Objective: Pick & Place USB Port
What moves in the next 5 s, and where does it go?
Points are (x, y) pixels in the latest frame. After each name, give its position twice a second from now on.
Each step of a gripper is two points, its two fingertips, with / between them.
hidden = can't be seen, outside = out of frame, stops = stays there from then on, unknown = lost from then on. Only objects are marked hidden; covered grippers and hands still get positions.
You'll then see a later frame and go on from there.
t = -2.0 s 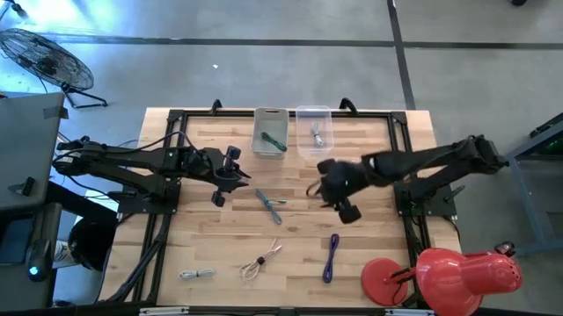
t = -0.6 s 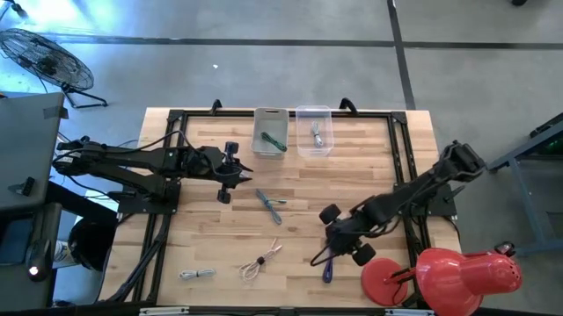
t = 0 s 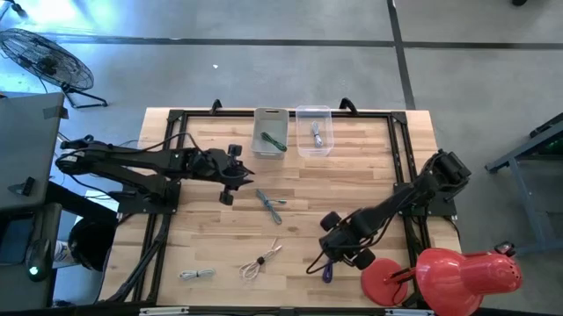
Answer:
dark purple USB cable: (331, 258) (331, 258) (331, 258) (331, 258) (329, 257) (324, 250) (314, 230) (301, 213) (293, 218) (284, 213) (281, 208)
robot's left gripper: (255, 174)/(254, 180) (260, 174)/(259, 181) (260, 174)/(259, 181) (260, 174)/(259, 181) (260, 175)/(259, 181) (260, 177)/(259, 183) (266, 186)/(264, 192) (272, 188)/(270, 195) (272, 190)/(268, 202) (281, 200)/(275, 214) (282, 204)/(276, 218)
robot's right gripper: (344, 250)/(338, 243) (342, 251)/(335, 245) (339, 252)/(332, 246) (337, 255)/(330, 250) (335, 256)/(330, 252) (331, 248)/(330, 247) (325, 217)/(325, 217) (302, 213)/(302, 212) (298, 215)/(298, 214) (287, 206)/(287, 206) (285, 203)/(285, 202)

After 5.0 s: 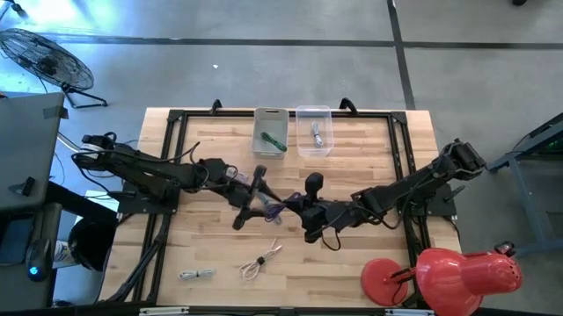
dark purple USB cable: (281, 208) (281, 208) (281, 205) (276, 190) (266, 153) (268, 134) (268, 133) (263, 135) stops
robot's left gripper: (282, 204)/(276, 218) (277, 214)/(277, 216) (280, 210)/(280, 211) (275, 190)/(275, 190) (268, 157)/(268, 157) (268, 133)/(268, 134) (271, 128)/(271, 128) (267, 128)/(267, 132) (270, 132)/(269, 138) (257, 156)/(254, 163) (250, 169)/(248, 175)
robot's right gripper: (285, 203)/(285, 202) (285, 205)/(285, 204) (286, 205)/(286, 198) (296, 193)/(300, 183) (318, 181)/(325, 173) (322, 182)/(330, 172) (320, 179)/(327, 169) (320, 178)/(327, 168) (320, 181)/(326, 172) (320, 181)/(325, 173) (318, 187)/(322, 179)

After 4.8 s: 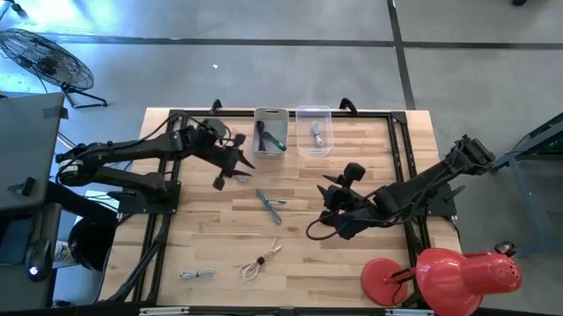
robot's left gripper: (255, 168)/(252, 174) (243, 171)/(241, 177) (247, 166)/(245, 172) (243, 157)/(243, 163) (238, 151)/(237, 161) (246, 154)/(244, 168) (251, 162)/(248, 176) (253, 160)/(250, 175) (254, 162)/(250, 176) (244, 163)/(242, 177) (239, 164)/(237, 178)

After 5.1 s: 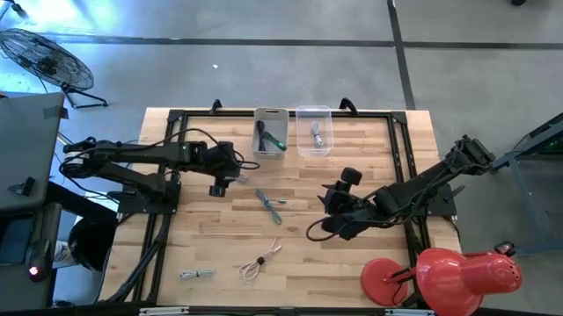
robot's left gripper: (237, 165)/(235, 178) (235, 166)/(232, 179) (232, 167)/(225, 178) (235, 166)/(227, 175) (238, 165)/(230, 175) (240, 167)/(232, 177) (238, 162)/(232, 173) (240, 168)/(233, 179) (235, 174)/(234, 175) (243, 170)/(243, 171) (259, 175)/(259, 176)
robot's right gripper: (319, 195)/(323, 185) (318, 205)/(319, 196) (317, 203)/(319, 194) (316, 203)/(317, 194) (315, 203)/(317, 194) (315, 204)/(316, 195) stops

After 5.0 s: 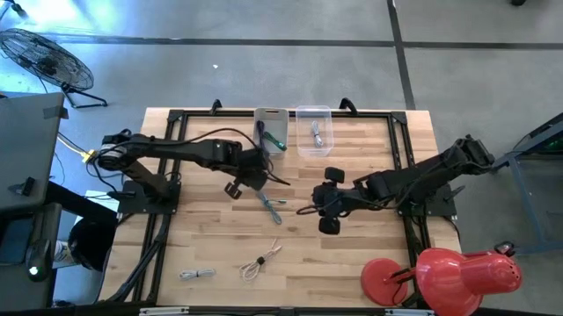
robot's left gripper: (259, 175)/(259, 176) (263, 193)/(262, 194) (262, 195)/(261, 196) (277, 196)/(276, 197) (287, 193)/(286, 194) (291, 194)/(291, 196) (292, 196)/(291, 197) (292, 196)/(291, 197) (292, 196)/(291, 198) (292, 198)/(290, 200) (292, 187)/(291, 190)
robot's right gripper: (311, 205)/(312, 196) (301, 201)/(301, 192) (298, 201)/(298, 191) (295, 199)/(296, 183) (294, 199)/(294, 183) (296, 205)/(295, 189) (295, 206)/(294, 190) (294, 207)/(292, 193) (293, 202)/(293, 201) stops

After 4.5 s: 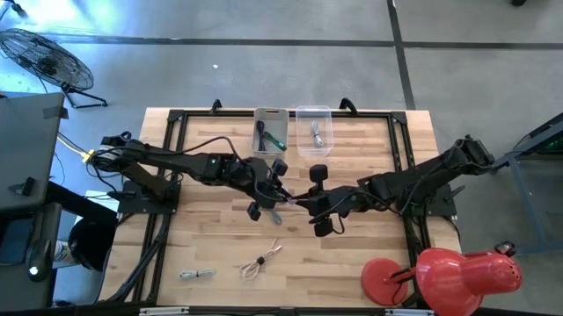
pale lavender USB cable: (288, 194) (287, 193) (287, 193) (287, 192) (287, 191) (288, 190) (294, 181) (308, 151) hidden hidden hidden
robot's left gripper: (292, 198)/(290, 200) (292, 187)/(291, 190) (289, 191)/(288, 194) (289, 184)/(288, 187) (289, 184)/(287, 186) (282, 166)/(279, 171) (264, 164)/(261, 170) (254, 165)/(251, 171) (253, 167)/(250, 173) (233, 163)/(230, 170) (232, 174)/(229, 181)
robot's right gripper: (293, 199)/(293, 198) (294, 198)/(294, 197) (294, 200)/(294, 199) (294, 197)/(294, 197) (294, 198)/(294, 198) (295, 202)/(295, 201) (299, 183)/(299, 182) (313, 146)/(314, 145) (316, 139)/(318, 135) (311, 155)/(313, 150) (307, 186)/(307, 179)

